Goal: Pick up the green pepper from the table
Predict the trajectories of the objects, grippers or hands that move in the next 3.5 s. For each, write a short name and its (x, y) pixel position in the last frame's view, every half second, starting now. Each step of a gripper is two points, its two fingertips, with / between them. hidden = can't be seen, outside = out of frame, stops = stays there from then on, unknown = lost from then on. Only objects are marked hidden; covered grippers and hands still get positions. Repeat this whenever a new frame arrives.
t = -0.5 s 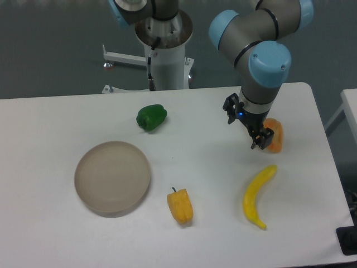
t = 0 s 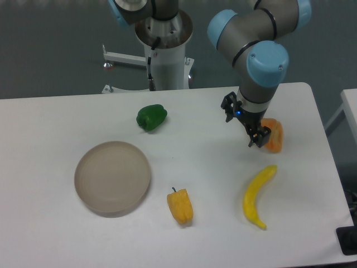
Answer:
green pepper: (152, 117) (152, 117) (152, 117) (152, 117) (155, 121) (176, 127) (212, 133) (236, 138)
gripper: (253, 145)/(231, 122) (220, 122)/(202, 100) (170, 110)/(153, 89) (164, 121)/(146, 101) (157, 124)/(143, 108) (186, 130)/(185, 130) (231, 139)/(229, 138) (242, 137)/(240, 135)

